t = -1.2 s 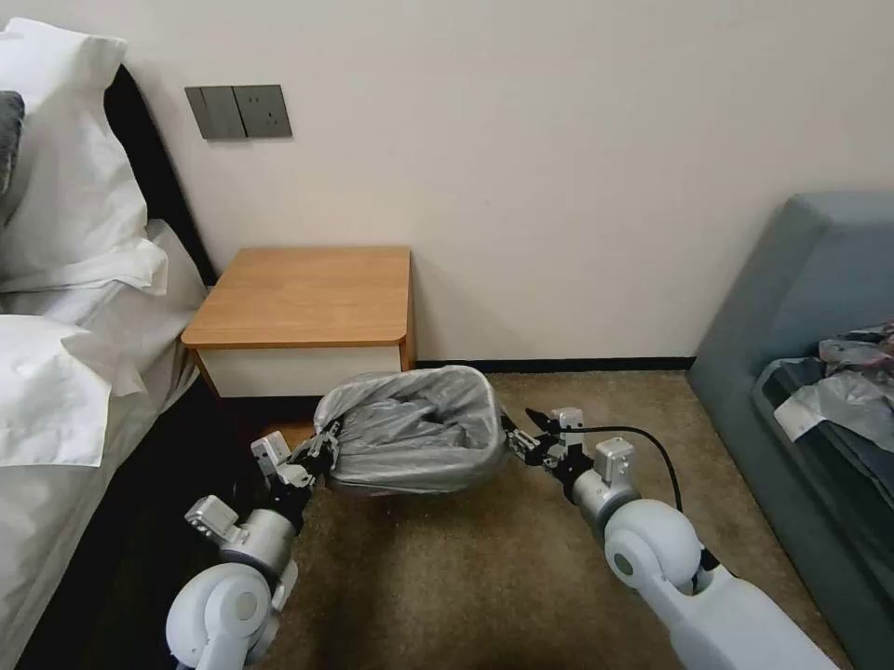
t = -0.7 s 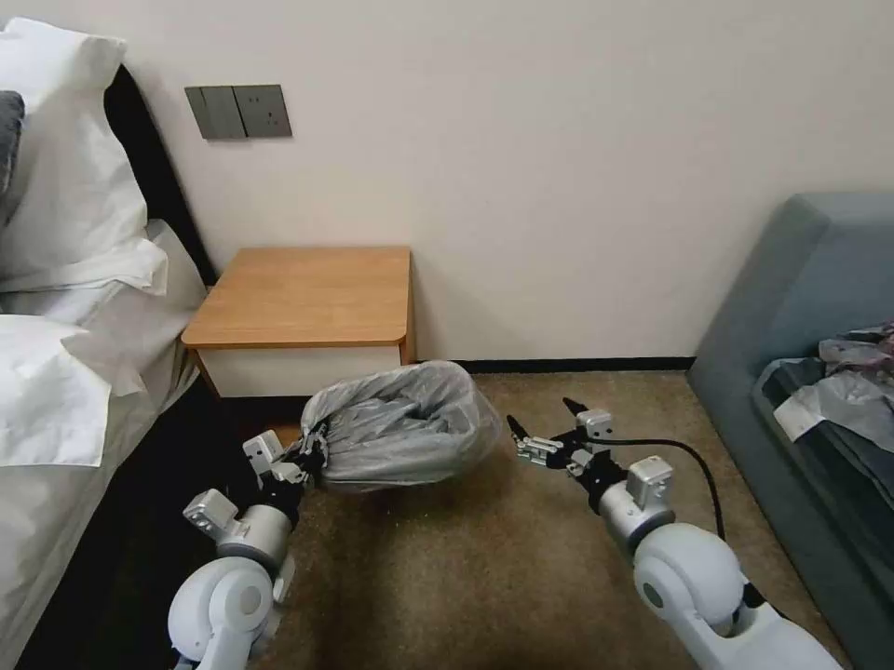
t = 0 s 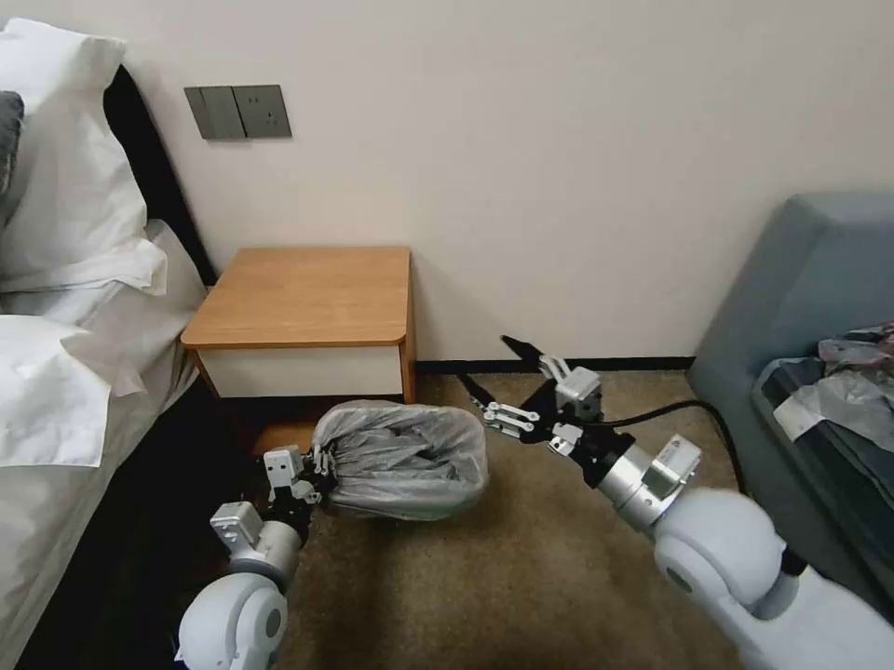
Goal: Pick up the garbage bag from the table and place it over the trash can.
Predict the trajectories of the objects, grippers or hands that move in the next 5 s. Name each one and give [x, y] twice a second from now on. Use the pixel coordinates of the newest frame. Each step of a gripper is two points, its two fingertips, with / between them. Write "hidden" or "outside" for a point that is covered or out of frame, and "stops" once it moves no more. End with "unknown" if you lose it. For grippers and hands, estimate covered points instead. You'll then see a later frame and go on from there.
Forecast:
gray plastic garbage bag: [400, 459] [394, 461] [385, 455] [380, 451] [377, 452] [373, 456] [395, 477] [405, 500] [415, 522] stops
light green trash can: [400, 463] [394, 466] [385, 459] [380, 455] [377, 456] [373, 459] [395, 483] [405, 508] [415, 533] stops
robot's left gripper: [332, 428]/[334, 427] [326, 424]/[329, 424] [318, 415]/[320, 415] [313, 418]/[316, 418] [306, 423]/[308, 423] [301, 431]/[304, 430] [320, 455]/[323, 455] [355, 481]/[357, 480] [349, 504]/[351, 504] [341, 509]/[366, 501] [316, 491]/[367, 476]
robot's right gripper: [513, 345]/[469, 377] [415, 383]/[408, 396] [385, 432]/[385, 433] [377, 442]/[377, 442] [356, 453]/[356, 453] [360, 457]/[360, 457] [434, 381]/[428, 389] [535, 351]/[499, 365] [548, 368]/[493, 386] [544, 376]/[490, 394] [541, 397]/[485, 417]

